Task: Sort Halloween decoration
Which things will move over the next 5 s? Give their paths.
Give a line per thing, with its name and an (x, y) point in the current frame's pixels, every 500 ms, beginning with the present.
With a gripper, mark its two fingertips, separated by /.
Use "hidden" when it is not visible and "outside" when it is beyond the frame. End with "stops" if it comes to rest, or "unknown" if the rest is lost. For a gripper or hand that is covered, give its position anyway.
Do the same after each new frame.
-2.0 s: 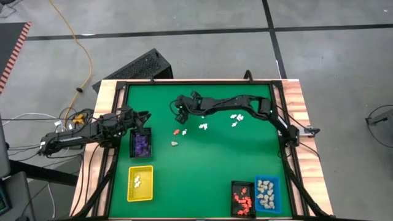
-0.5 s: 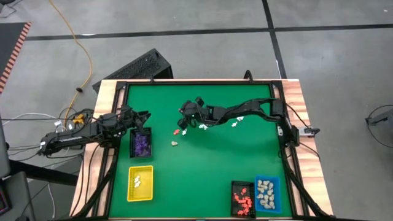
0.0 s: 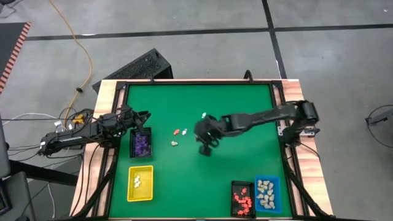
robot's right gripper: (195, 140)/(196, 139) (232, 180)/(232, 179) (249, 196)/(249, 195) (247, 195)/(248, 194) (246, 200)/(250, 196) (224, 186)/(227, 180) (197, 149)/(199, 141) (176, 147)/(176, 139) (171, 137)/(171, 130) (179, 128)/(179, 122) (178, 128)/(178, 122)

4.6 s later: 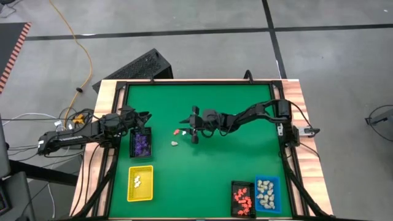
red decoration piece: (176, 132) (176, 132) (176, 132) (176, 132) hidden hidden hidden hidden hidden (240, 198) (240, 198)
robot's right gripper: (179, 129)/(179, 122) (177, 129)/(177, 122) (173, 133)/(173, 127) (172, 137)/(172, 132) (174, 135)/(174, 134) (172, 126)/(172, 125) (186, 151)/(186, 149) (222, 190)/(222, 189) (244, 195)/(244, 194) (245, 197)/(248, 194) (222, 177)/(223, 173)

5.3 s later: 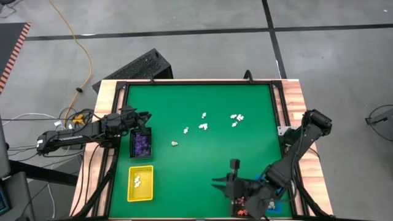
robot's right gripper: (212, 184)/(213, 179) (213, 202)/(212, 198) (201, 175)/(201, 171) (175, 153)/(175, 150) (169, 149)/(168, 146) (177, 140)/(177, 137) (177, 143)/(176, 133) (176, 143)/(176, 132) (171, 148)/(171, 137) (168, 151)/(168, 141) (169, 149)/(169, 144)

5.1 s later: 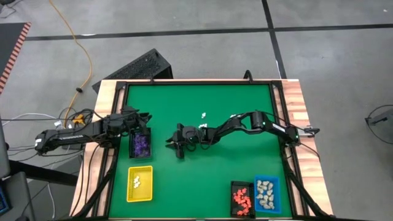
tan miniature skull: hidden (174, 144) hidden hidden hidden (260, 196) hidden (260, 198) stops
robot's right gripper: (169, 148)/(169, 144) (168, 148)/(168, 145) (184, 160)/(183, 156) (234, 182)/(234, 178) (266, 202)/(268, 197) (267, 199)/(272, 191) (233, 153)/(239, 147) (218, 133)/(223, 126) (186, 131)/(188, 124) (182, 132)/(184, 123) (180, 136)/(180, 128)

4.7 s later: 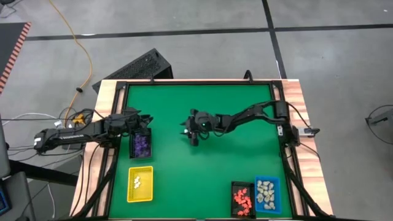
white miniature ghost: (186, 130) (186, 130) (185, 130) (184, 132) (172, 137) (160, 145) (149, 152) (141, 166) (137, 176) stops
robot's right gripper: (180, 134)/(181, 125) (183, 138)/(183, 130) (189, 135)/(190, 129) (188, 133)/(188, 131) (175, 136)/(175, 135) (160, 147)/(160, 145) (153, 150)/(152, 148) (139, 167)/(138, 165) (140, 177)/(138, 173) (142, 177)/(138, 169) (179, 154)/(176, 147)

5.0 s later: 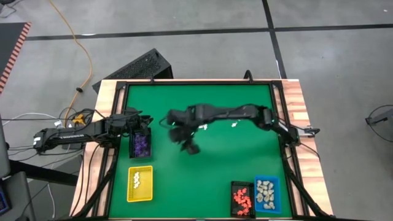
white miniature ghost: (202, 126) (202, 126) (202, 126) (202, 126) (200, 128) (194, 124) (175, 131) (154, 150) (144, 165) (140, 174) (139, 174)
robot's right gripper: (179, 154)/(176, 147) (208, 130)/(208, 125) (206, 130)/(207, 123) (201, 133)/(204, 123) (202, 130)/(204, 124) (197, 126)/(197, 124) (178, 131)/(178, 130) (158, 148)/(158, 146) (142, 170)/(141, 168) (144, 176)/(142, 170) (155, 161)/(152, 153)

